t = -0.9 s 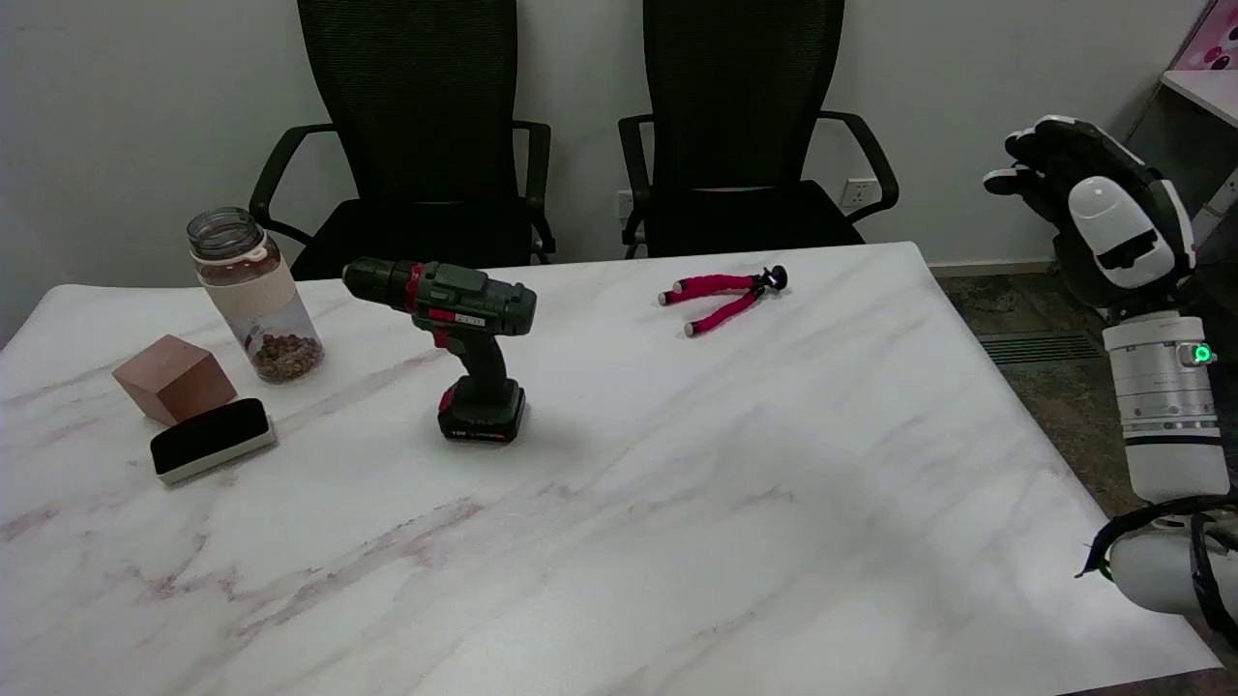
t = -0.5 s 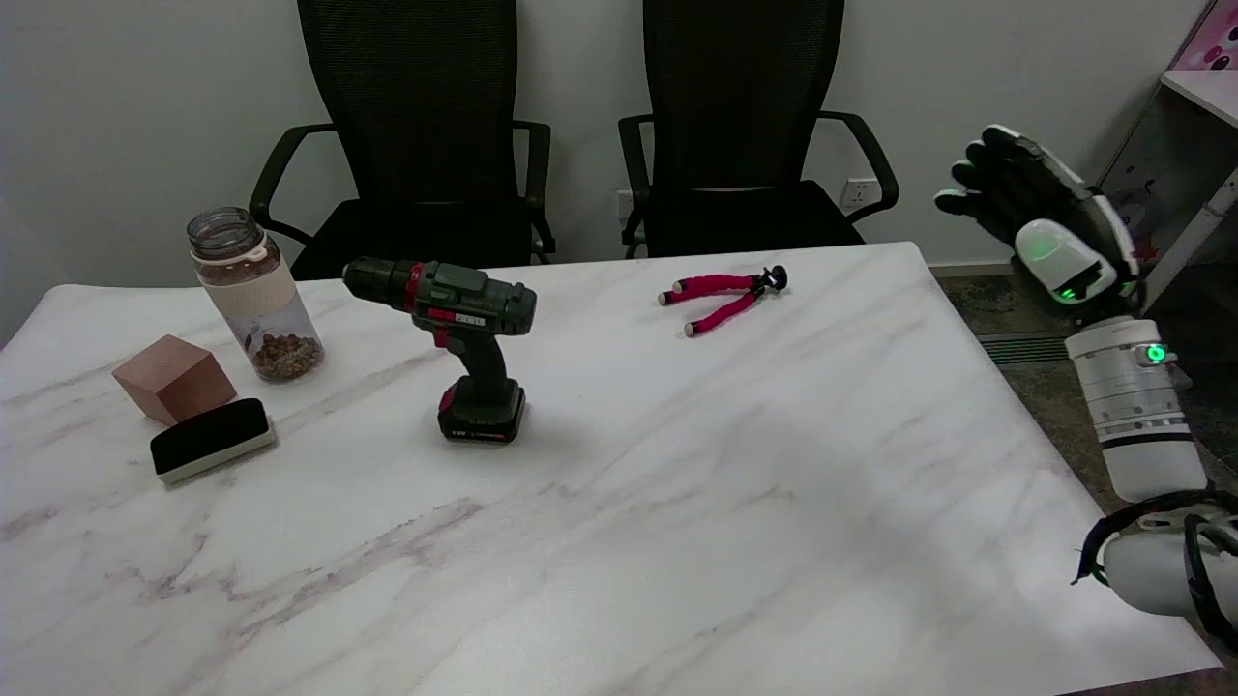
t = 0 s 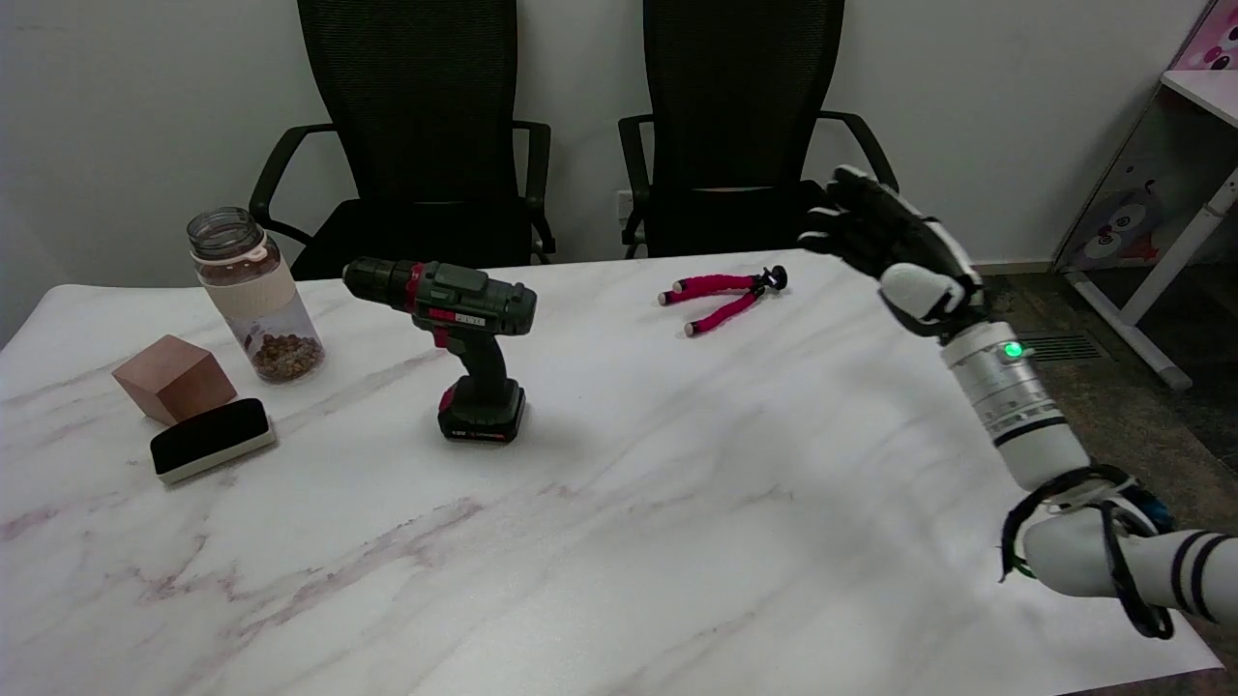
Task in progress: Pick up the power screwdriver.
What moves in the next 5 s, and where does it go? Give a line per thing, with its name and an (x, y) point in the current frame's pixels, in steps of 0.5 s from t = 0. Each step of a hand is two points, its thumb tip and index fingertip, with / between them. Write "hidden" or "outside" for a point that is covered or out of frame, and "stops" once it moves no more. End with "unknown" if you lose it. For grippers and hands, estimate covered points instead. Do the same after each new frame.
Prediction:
black and white five-fingered robot hand: (886, 280)/(839, 174) (725, 298)/(681, 211) (641, 327)/(601, 238) (557, 356)/(521, 265) (505, 365)/(486, 281) (462, 370)/(462, 293) (426, 370)/(440, 306) (420, 358)/(428, 320) (429, 350)/(431, 334) (429, 354)/(433, 329) (422, 338)/(435, 325)

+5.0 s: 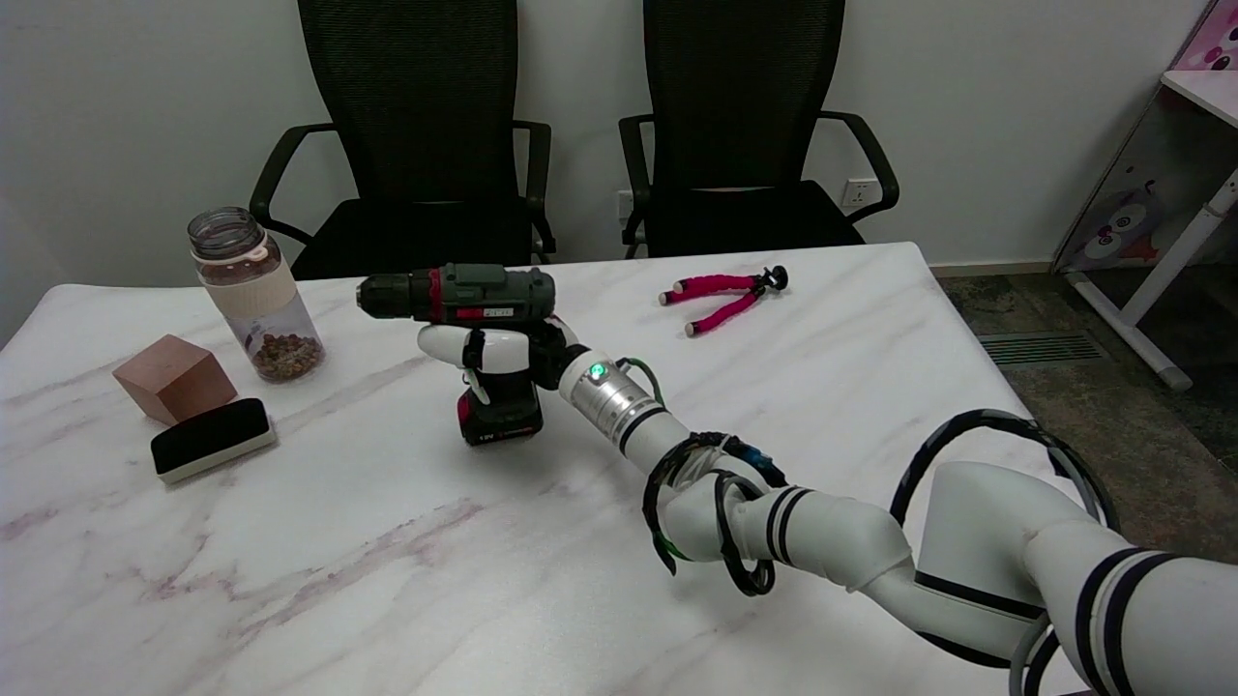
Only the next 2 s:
dark green and red power screwdriver: (476, 340) (473, 329) (492, 284) (527, 216) (561, 147)
black and white five-fingered robot hand: (422, 338)/(435, 325) (418, 329)/(432, 315) (436, 282)/(452, 269) (470, 211)/(487, 198) (503, 140)/(522, 127)

